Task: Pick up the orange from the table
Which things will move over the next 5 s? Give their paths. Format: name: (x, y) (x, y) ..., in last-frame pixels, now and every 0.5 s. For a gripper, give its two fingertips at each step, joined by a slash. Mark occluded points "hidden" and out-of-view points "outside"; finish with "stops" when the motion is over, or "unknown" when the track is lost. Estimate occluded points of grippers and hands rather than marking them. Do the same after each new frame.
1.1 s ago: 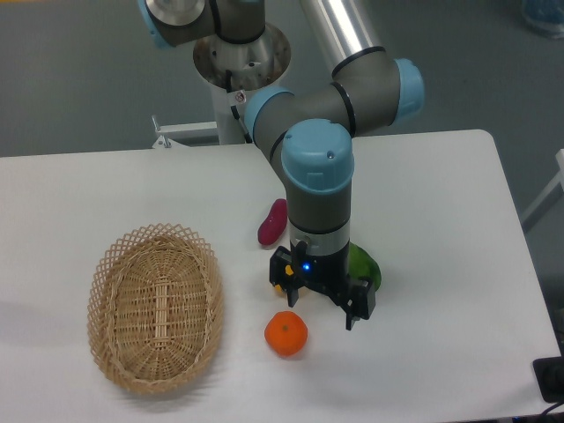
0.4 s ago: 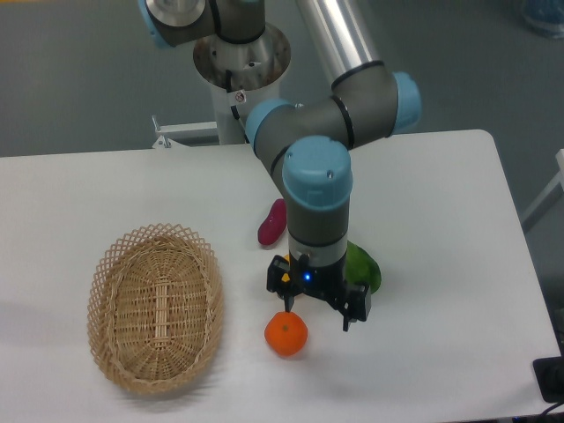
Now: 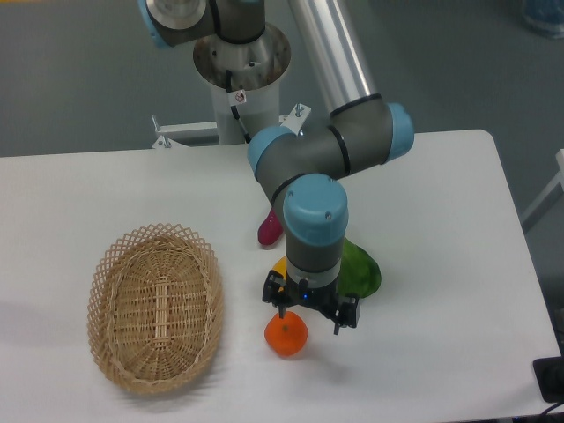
orange: (286, 333) (286, 333) (286, 333) (286, 333) (286, 333) (288, 334) (301, 337) (318, 333) (330, 303) (331, 293) (332, 288)
gripper: (335, 329)/(285, 314) (316, 333)/(267, 322) (310, 338)/(262, 327) (310, 337)/(262, 327) (310, 338)/(266, 329) (306, 337)/(271, 330) (319, 344)/(284, 337) (336, 343)/(298, 334) (354, 305)/(313, 294) (353, 297)/(312, 286) (355, 292)/(314, 281)

